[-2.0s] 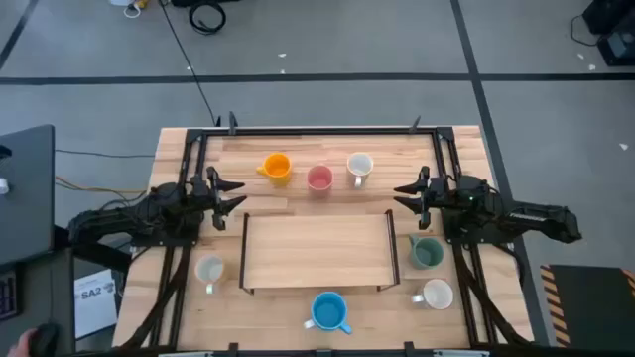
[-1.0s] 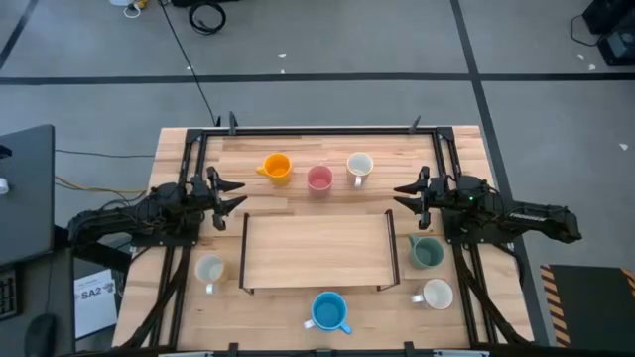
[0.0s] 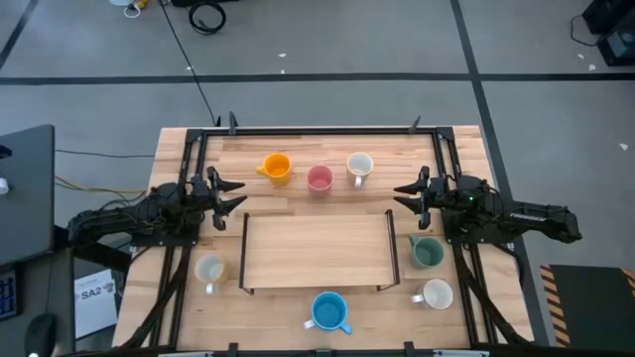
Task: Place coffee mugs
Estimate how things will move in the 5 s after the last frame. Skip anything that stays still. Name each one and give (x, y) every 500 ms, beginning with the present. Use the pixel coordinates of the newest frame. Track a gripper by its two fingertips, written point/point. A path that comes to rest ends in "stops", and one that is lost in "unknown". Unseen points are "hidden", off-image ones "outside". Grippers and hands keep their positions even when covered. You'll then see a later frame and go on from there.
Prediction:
robot's right gripper: (393, 196)/(393, 188) (393, 196)/(393, 188) (394, 195)/(394, 187) (395, 190)/(396, 178) (402, 176)/(404, 165) (396, 147)/(405, 141) (382, 138)/(394, 135) (371, 150)/(382, 147) (365, 163)/(376, 160) (364, 164)/(372, 163) (367, 164)/(370, 164)

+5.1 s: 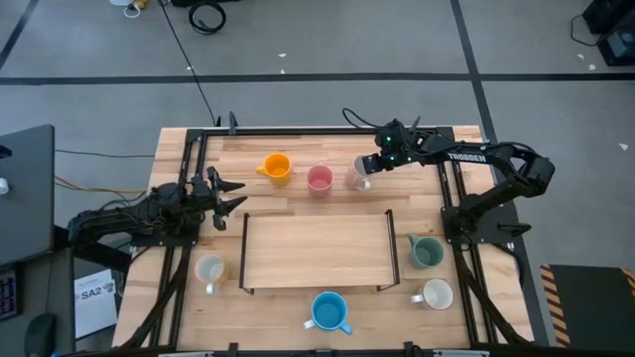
pale pink mug with white interior: (360, 173) (358, 171) (358, 151) (363, 169) (369, 197) (374, 217) stops
robot's right gripper: (367, 164)/(369, 164) (367, 163)/(369, 163) (366, 140)/(367, 140) (370, 156)/(371, 154) (373, 192)/(374, 190) (372, 203)/(373, 201) (369, 207)/(370, 205) (371, 208)/(372, 206) (371, 210)/(373, 203) stops

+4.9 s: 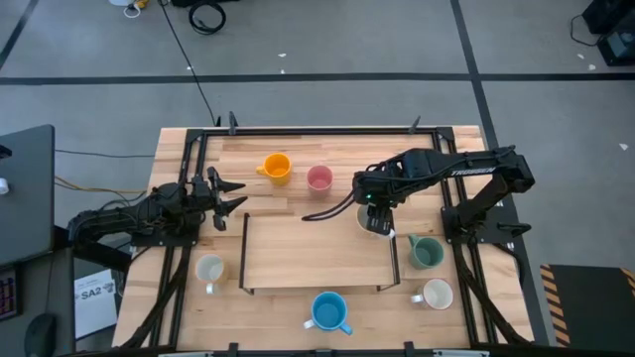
robot's left gripper: (246, 186)/(248, 198) (246, 186)/(248, 198) (246, 186)/(248, 198) (246, 185)/(248, 197) (239, 171)/(242, 182) (250, 146)/(256, 155) (267, 131)/(273, 140) (271, 144)/(275, 153) (271, 151)/(275, 160) (271, 155)/(275, 163) (273, 158)/(274, 160)
robot's right gripper: (370, 213)/(373, 200) (371, 212)/(374, 199) (377, 211)/(379, 198) (387, 192)/(390, 178) (384, 164)/(389, 152) (382, 157)/(387, 147) stops

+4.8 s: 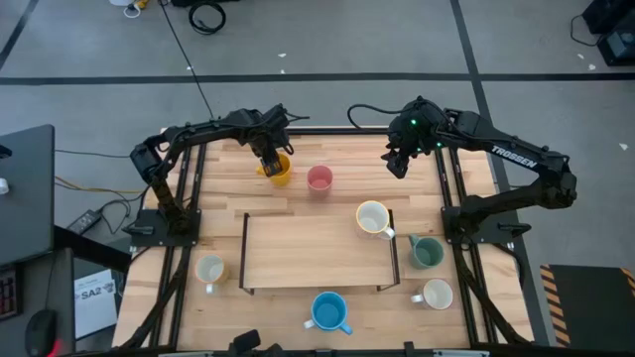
yellow mug: (277, 170) (276, 172) (274, 159) (282, 190) (287, 222) (276, 254) (271, 267) stops
robot's left gripper: (272, 157)/(274, 161) (272, 159)/(273, 160) (269, 146)/(269, 147) (274, 155)/(275, 156) (279, 214)/(280, 215) (266, 248)/(267, 249) (260, 252)/(261, 253) (257, 256)/(258, 257) (256, 257)/(258, 258) (257, 251)/(261, 254) (255, 249)/(264, 256)

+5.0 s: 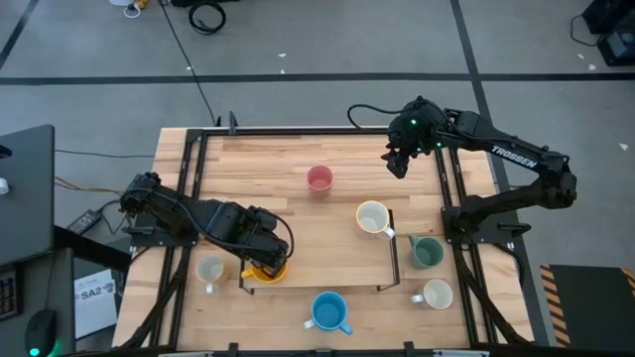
robot's left gripper: (255, 249)/(264, 256) (254, 249)/(264, 258) (261, 236)/(270, 245) (281, 171)/(290, 180) (292, 139)/(301, 146) (308, 151)/(315, 158) (311, 161)/(317, 169) (310, 165)/(316, 172) (307, 170)/(313, 178) (309, 172)/(312, 175) (311, 170)/(312, 171)

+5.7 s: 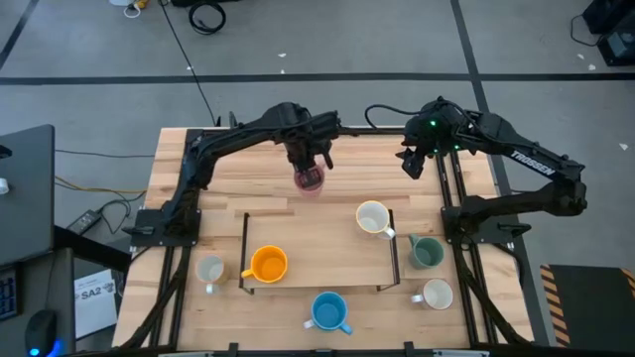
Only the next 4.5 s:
solid pink mug: (310, 179) (311, 205) (310, 228) (311, 236) (316, 236) (322, 236) (330, 238) (334, 234) (331, 237) (327, 239)
robot's left gripper: (305, 167)/(305, 169) (307, 186)/(308, 187) (309, 214)/(309, 215) (310, 222)/(309, 224) (316, 220)/(316, 222) (322, 219)/(322, 221) (330, 219)/(329, 221) (331, 215)/(331, 218) (330, 216)/(330, 219) (326, 226)/(325, 228)
robot's right gripper: (395, 156)/(401, 145) (395, 156)/(400, 145) (395, 156)/(400, 145) (379, 164)/(381, 153) (372, 181)/(369, 169) (366, 207)/(361, 194) (357, 221)/(351, 208) (355, 232)/(348, 219) (352, 233)/(348, 223) (361, 234)/(356, 224)

